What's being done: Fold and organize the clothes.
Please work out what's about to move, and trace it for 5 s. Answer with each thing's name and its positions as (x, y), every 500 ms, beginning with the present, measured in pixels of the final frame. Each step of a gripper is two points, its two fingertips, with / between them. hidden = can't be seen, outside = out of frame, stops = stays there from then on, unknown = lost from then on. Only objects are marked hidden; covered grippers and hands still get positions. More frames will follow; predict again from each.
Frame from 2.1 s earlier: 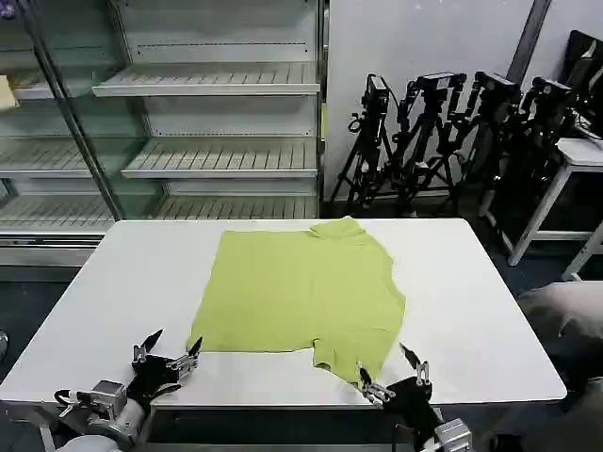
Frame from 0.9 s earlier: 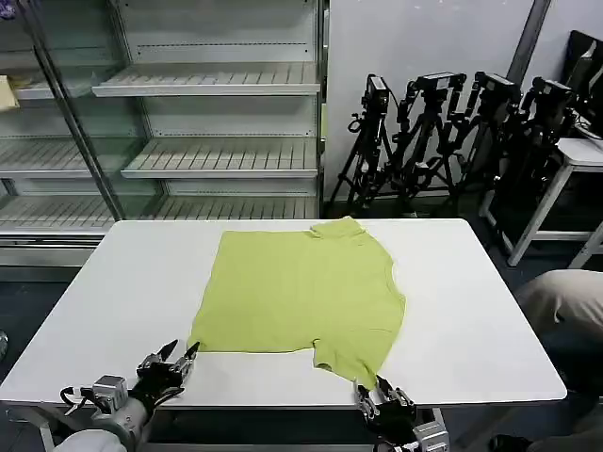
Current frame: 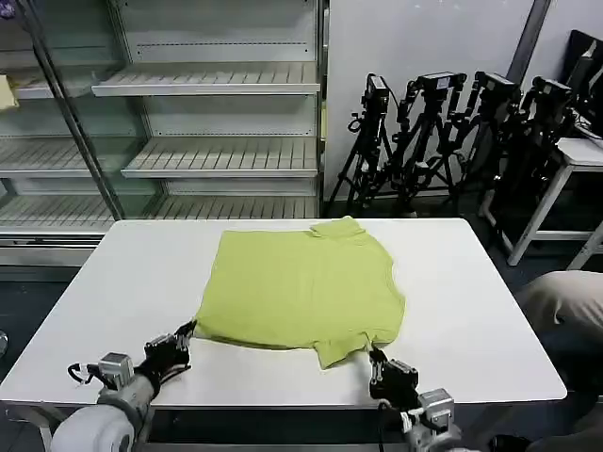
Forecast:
lime green T-shirt: (303, 289) (303, 281) (303, 274) (303, 271) (303, 270) (302, 269) (302, 269) (302, 270) (299, 271) stops
robot's left gripper: (194, 315)/(194, 315) (202, 292)/(203, 292) (207, 282)/(208, 282) (209, 276)/(209, 276) (196, 274)/(224, 275) (188, 272)/(216, 272) (189, 289)/(217, 291) (202, 300)/(203, 300) (203, 304)/(204, 304) (205, 314)/(206, 314) (203, 311)/(203, 311)
robot's right gripper: (369, 328)/(369, 328) (368, 293)/(368, 293) (372, 278)/(372, 278) (370, 270)/(370, 270) (354, 271)/(383, 264) (368, 277)/(398, 271) (387, 297)/(404, 294) (394, 305)/(394, 305) (396, 305)/(396, 305) (401, 311)/(401, 311) (385, 308)/(417, 302)

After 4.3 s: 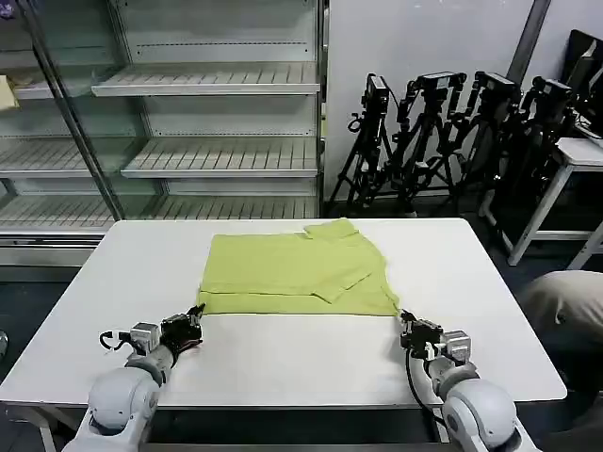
lime green T-shirt: (298, 273) (296, 273) (295, 273) (295, 274) (299, 281) (306, 302) (308, 315) (310, 326) stops
robot's left gripper: (204, 311)/(204, 311) (205, 312)/(205, 312) (201, 309)/(201, 309) (200, 307)/(201, 307) (201, 314)/(202, 314) (198, 337)/(199, 337) (191, 358)/(192, 358) (177, 362)/(211, 370) (177, 327)/(212, 336) (191, 287)/(221, 295) (196, 268)/(224, 273)
robot's right gripper: (400, 310)/(400, 310) (388, 310)/(420, 304) (390, 303)/(390, 303) (385, 302)/(385, 302) (392, 316)/(392, 316) (409, 343)/(409, 343) (413, 366)/(413, 366) (400, 371)/(438, 360) (396, 324)/(433, 315) (362, 266)/(394, 262) (353, 248)/(382, 246)

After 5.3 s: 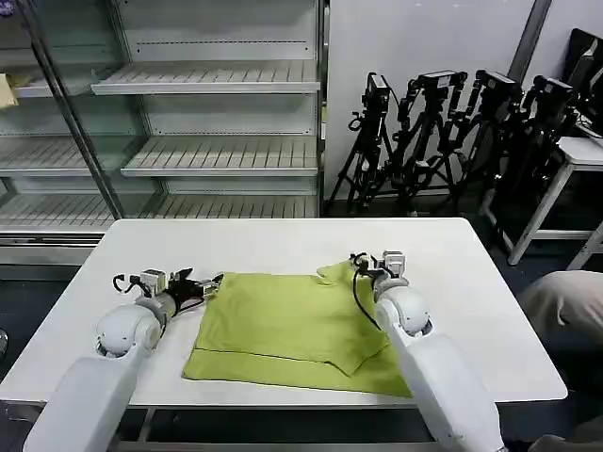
lime green T-shirt: (310, 329) (310, 329) (309, 328) (304, 327) (300, 327) (298, 331) (297, 336) (297, 341) stops
robot's left gripper: (197, 269)/(223, 274) (203, 267)/(229, 272) (220, 273)/(220, 273) (221, 274)/(221, 274) (212, 273)/(212, 273) (214, 277)/(214, 277) (204, 288)/(205, 288) (202, 302)/(203, 302) (201, 315)/(202, 315) (182, 317)/(213, 323) (194, 329)/(203, 329)
robot's right gripper: (353, 250)/(381, 248) (351, 253)/(378, 252) (364, 257)/(364, 257) (359, 255)/(359, 255) (359, 250)/(359, 250) (366, 261)/(366, 261) (369, 282)/(369, 282) (373, 292)/(373, 292) (376, 301)/(376, 301) (370, 312)/(402, 303) (373, 317)/(406, 307)

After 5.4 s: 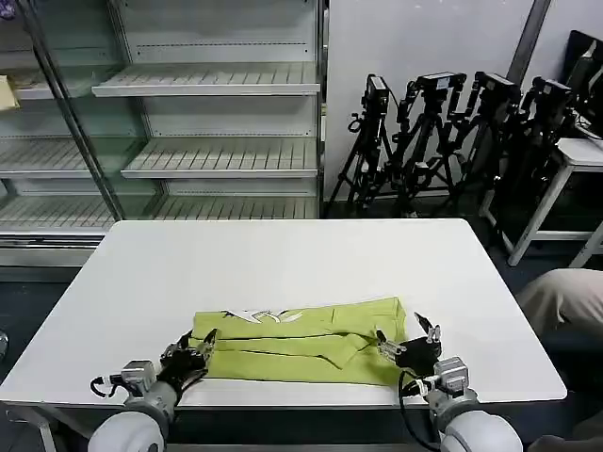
lime green T-shirt: (298, 344) (295, 344) (258, 339) (221, 335) (232, 336) (236, 337) (236, 337) (236, 337) (236, 337) (236, 338) (206, 339)
robot's left gripper: (206, 337)/(207, 337) (202, 335)/(202, 335) (109, 305)/(109, 305) (146, 290)/(146, 290) (237, 310)/(238, 310) (246, 305)/(279, 313) (246, 294)/(279, 301) (181, 309)/(215, 311) (193, 328)/(197, 328) (200, 333)/(200, 333) (181, 332)/(181, 332)

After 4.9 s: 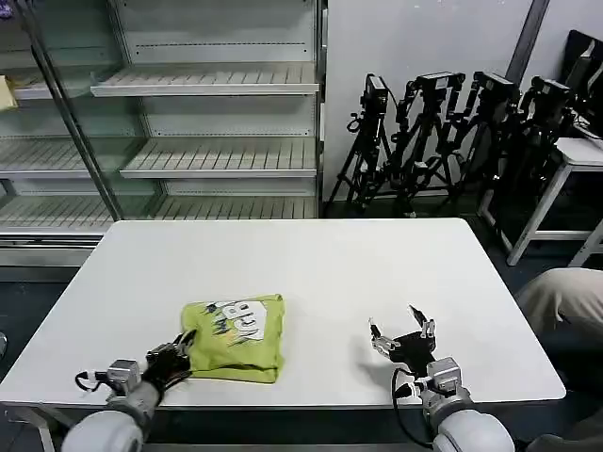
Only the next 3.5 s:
lime green T-shirt: (232, 340) (115, 332) (92, 315) (199, 335) (255, 324) (280, 330) stops
robot's left gripper: (194, 335)/(194, 335) (52, 301)/(53, 301) (90, 293)/(91, 293) (243, 311)/(244, 312) (276, 295)/(312, 302) (288, 285)/(325, 291) (190, 274)/(226, 279) (157, 268)/(194, 274)
robot's right gripper: (369, 314)/(403, 302) (366, 312)/(399, 300) (373, 314)/(406, 303) (380, 310)/(414, 299) (404, 291)/(439, 281) (411, 263)/(447, 254) (398, 257)/(433, 248) (397, 257)/(432, 248)

